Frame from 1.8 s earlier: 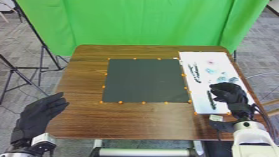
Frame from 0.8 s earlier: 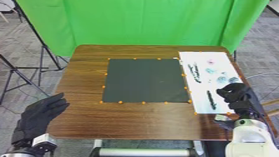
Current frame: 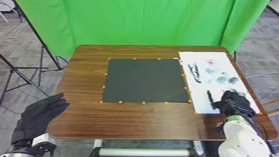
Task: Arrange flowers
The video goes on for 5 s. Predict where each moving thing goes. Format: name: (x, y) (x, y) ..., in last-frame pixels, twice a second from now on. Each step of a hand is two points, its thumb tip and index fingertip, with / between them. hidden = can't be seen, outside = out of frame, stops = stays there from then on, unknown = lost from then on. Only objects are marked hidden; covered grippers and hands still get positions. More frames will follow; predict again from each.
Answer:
dark green leafy sprig: (211, 100) (211, 100) (211, 100) (213, 100) (214, 100) (210, 100) (209, 98) (208, 96) (206, 100) (205, 104) (205, 104)
right hand: (213, 105)/(223, 97) (210, 105)/(220, 97) (209, 105)/(217, 98) (210, 104)/(217, 99) (212, 104)/(217, 99) (208, 103)/(214, 98) (206, 95)/(214, 91) (204, 87)/(211, 83) (202, 82)/(210, 76) (208, 99)/(216, 90) (206, 107)/(214, 98)

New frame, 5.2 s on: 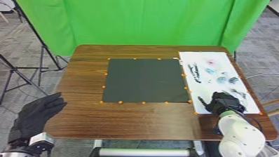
dark green leafy sprig: (205, 104) (206, 104) (209, 104) (211, 103) (209, 98) (208, 93) (185, 91) (157, 90) (129, 89) (127, 91) (125, 93)
left hand: (54, 109)/(67, 103) (54, 108)/(67, 102) (54, 108)/(67, 102) (54, 108)/(67, 102) (53, 109)/(66, 103) (53, 109)/(66, 104) (56, 106)/(69, 100) (60, 101)/(73, 95) (65, 96)/(77, 90) (69, 94)/(82, 88) (73, 91)/(86, 85)
right hand: (206, 108)/(214, 99) (203, 108)/(210, 100) (205, 107)/(210, 101) (205, 105)/(209, 100) (203, 98)/(207, 94) (201, 92)/(206, 88) (179, 89)/(183, 85) (152, 88)/(156, 83) (125, 86)/(128, 82) (123, 89)/(126, 84) (122, 91)/(125, 86)

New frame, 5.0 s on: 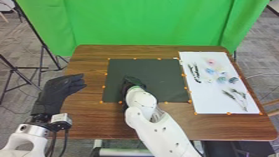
dark green leafy sprig: (125, 93) (121, 94) stops
left hand: (73, 91)/(86, 85) (73, 91)/(86, 86) (65, 97)/(78, 91) (59, 103)/(72, 98) (57, 108)/(70, 103) (56, 111)/(69, 106) (58, 112)/(71, 106) (59, 112)/(72, 106) stops
right hand: (122, 91)/(125, 86) (116, 90)/(122, 83) (114, 86)/(122, 76) (141, 84)/(150, 74) (185, 86)/(194, 78) (220, 92)/(229, 84) (236, 101)/(246, 94) (237, 104)/(246, 97) (236, 106)/(245, 99) (236, 105)/(245, 99) (237, 103)/(244, 99)

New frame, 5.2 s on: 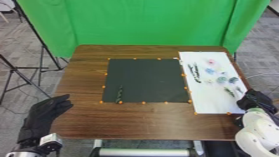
branched green sprig: (239, 96) (227, 83) (186, 74) (158, 77) (147, 84) (139, 89) (138, 89) (138, 88) stops
right hand: (237, 103)/(244, 99) (227, 92)/(234, 88) (190, 83)/(196, 79) (162, 85)/(167, 80) (149, 91)/(153, 86) (139, 96)/(143, 90) (138, 96)/(143, 91) (138, 96)/(143, 89) (142, 95)/(150, 86) (144, 95)/(152, 86) (140, 95)/(144, 87)

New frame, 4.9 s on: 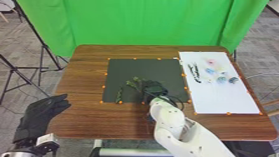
left hand: (58, 110)/(71, 105) (60, 108)/(73, 103) (62, 107)/(75, 101) (60, 108)/(73, 102) (56, 109)/(69, 104) (58, 112)/(71, 106) (59, 111)/(72, 105) (60, 108)/(73, 102) (60, 106)/(73, 100) (58, 107)/(71, 102) (56, 109)/(69, 103)
right hand: (140, 96)/(145, 88) (138, 94)/(143, 87) (138, 93)/(142, 87) (139, 94)/(141, 88) (137, 94)/(141, 88) (156, 75)/(163, 66) (147, 79)/(154, 71) (138, 87)/(142, 79) (138, 89)/(142, 83) (138, 92)/(141, 87) (138, 95)/(140, 90)

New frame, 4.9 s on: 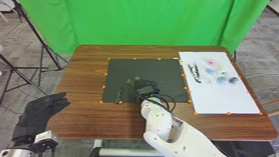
left hand: (57, 109)/(70, 103) (55, 109)/(68, 104) (54, 111)/(68, 106) (52, 113)/(65, 108) (55, 113)/(68, 107) (58, 111)/(71, 105) (59, 109)/(72, 104) (59, 108)/(72, 103) (61, 108)/(74, 102) stops
right hand: (138, 94)/(140, 89) (137, 96)/(139, 92) (137, 99)/(139, 93) (136, 99)/(142, 92) (153, 87)/(161, 79) (179, 73)/(187, 64) (191, 74)/(199, 66) (193, 78)/(200, 72) (190, 78)/(197, 73) (189, 77)/(195, 72) (188, 76)/(194, 71)

